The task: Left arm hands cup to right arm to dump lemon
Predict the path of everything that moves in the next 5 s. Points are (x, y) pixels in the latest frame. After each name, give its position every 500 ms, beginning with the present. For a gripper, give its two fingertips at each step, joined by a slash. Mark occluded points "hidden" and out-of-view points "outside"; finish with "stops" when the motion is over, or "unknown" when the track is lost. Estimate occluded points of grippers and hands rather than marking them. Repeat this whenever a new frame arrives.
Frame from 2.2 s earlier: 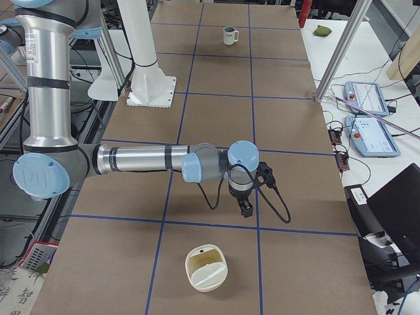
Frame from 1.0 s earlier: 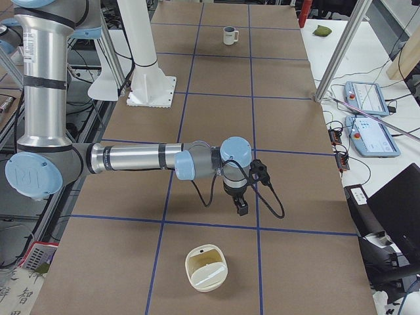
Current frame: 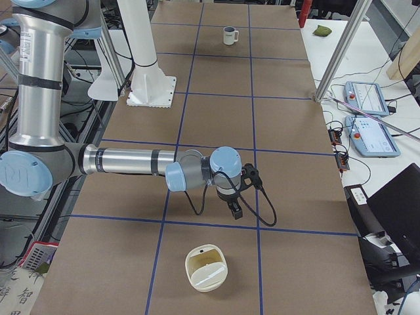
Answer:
white mug: (230, 36) (230, 36) (230, 36) (230, 36) (231, 36) (234, 37) (237, 38) (241, 46) (246, 58) (247, 63) (247, 65)
robot's left gripper: outside/(231, 3) (233, 10)/(232, 15) (231, 20)/(230, 25) (228, 24)/(229, 29) (228, 29)/(228, 34) (229, 33)/(229, 35) (235, 33)/(235, 33) (240, 39)/(240, 39) (242, 51)/(242, 51) (245, 56)/(245, 56) (244, 59)/(244, 59)
robot's right gripper: (225, 194)/(235, 214) (223, 194)/(234, 215) (225, 193)/(235, 214) (226, 192)/(235, 213) (226, 191)/(235, 212) (227, 189)/(235, 210) (238, 176)/(247, 193) (255, 146)/(265, 163) (266, 115)/(274, 130) (258, 95)/(265, 109) (243, 86)/(249, 98)

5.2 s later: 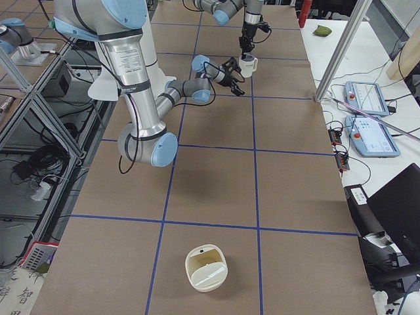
white mug: (247, 66) (248, 68) (249, 69) (248, 71) (245, 71) (242, 72) (238, 72) (236, 73) stops
robot's left gripper: (243, 59)/(244, 60) (243, 61)/(243, 61) (246, 63)/(246, 63) (245, 64)/(245, 64) (240, 65)/(241, 66) (237, 64)/(238, 64) (233, 66)/(233, 66) (231, 66)/(232, 67) (231, 66)/(231, 66) (230, 66)/(232, 67) (230, 54)/(239, 60)
robot's right gripper: (238, 83)/(244, 94) (234, 79)/(240, 90) (230, 75)/(236, 86) (229, 74)/(234, 83) (231, 70)/(235, 80) stops

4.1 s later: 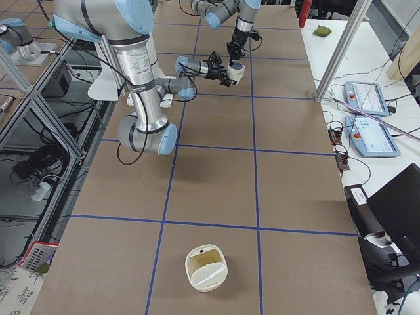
white mug: (235, 73) (235, 71) (235, 70) (241, 73) (250, 89) (259, 106) (261, 120) (251, 136) (238, 162) (224, 190) (211, 216)
robot's left gripper: (231, 66)/(231, 66) (229, 65)/(232, 68) (232, 48)/(242, 54) (241, 40)/(252, 45) (244, 39)/(254, 44) (246, 38)/(256, 44) (252, 33)/(260, 39) stops
robot's right gripper: (232, 74)/(236, 84) (232, 73)/(236, 82) (232, 71)/(236, 81) (238, 73)/(242, 84) (256, 84)/(259, 97) (262, 105)/(265, 118) (259, 121)/(261, 135) (248, 137)/(250, 153) (232, 163)/(232, 183) (222, 191)/(221, 213) (214, 202)/(209, 223)

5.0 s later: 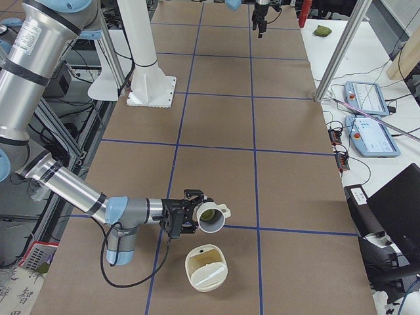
white mug: (211, 216) (211, 224) (210, 232) (206, 233) (204, 234) (205, 235) (205, 236) (209, 237) (208, 238) (207, 240) (205, 242)
robot's left gripper: (254, 32)/(259, 39) (255, 32)/(260, 39) (255, 32)/(260, 39) (255, 31)/(261, 38) (256, 31)/(261, 38) (256, 31)/(261, 37) (258, 29)/(263, 36) (259, 28)/(264, 35) (259, 27)/(265, 34) stops
robot's right gripper: (214, 201)/(209, 222) (212, 212)/(204, 229) (216, 217)/(207, 231) (216, 220)/(206, 230) (214, 222)/(204, 229) (216, 225)/(206, 228) (214, 228)/(205, 229) (219, 229)/(209, 228) (218, 230)/(209, 226) (219, 234)/(210, 228) (215, 238)/(207, 229)

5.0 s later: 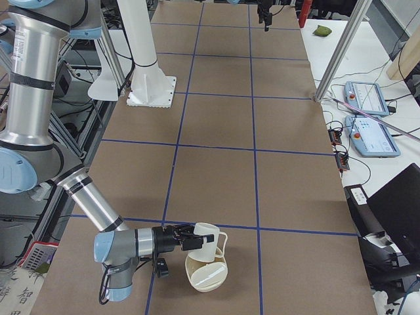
white mug: (205, 242) (205, 243) (204, 243) (203, 244) (207, 240) (211, 234) (237, 213) (261, 192) (284, 160) (307, 128) (301, 115)
robot's left gripper: (261, 25)/(266, 33) (262, 25)/(267, 32) (262, 24)/(267, 32) (262, 24)/(268, 31) (262, 23)/(268, 31) (263, 23)/(268, 31) (263, 23)/(268, 31) (262, 24)/(268, 32) (263, 26)/(268, 34) (267, 29)/(272, 37) (273, 35)/(279, 43)
robot's right gripper: (215, 238)/(207, 229) (217, 240)/(209, 228) (215, 242)/(207, 228) (212, 245)/(205, 228) (214, 245)/(207, 227) (223, 228)/(215, 217) (249, 205)/(238, 202) (273, 182)/(260, 187) (299, 153)/(288, 168) (306, 123)/(304, 141) (292, 107)/(295, 121)

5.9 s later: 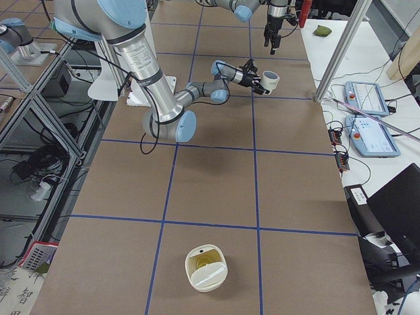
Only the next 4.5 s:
white mug: (269, 82) (267, 79) (266, 76) (264, 72) stops
robot's left gripper: (266, 49)/(272, 56) (264, 55)/(269, 62) (261, 60)/(265, 65) (259, 62)/(263, 67) (259, 62)/(262, 67) (260, 64)/(262, 67) (260, 64)/(262, 67) (261, 65)/(261, 65) (261, 65)/(262, 65) (267, 61)/(267, 61)
robot's right gripper: (265, 84)/(268, 92) (260, 77)/(262, 86) (261, 75)/(263, 84) (261, 75)/(263, 83) (261, 74)/(263, 83) (261, 74)/(263, 83) (261, 74)/(263, 83) (261, 74)/(263, 83) (260, 74)/(262, 84) (255, 75)/(257, 85)

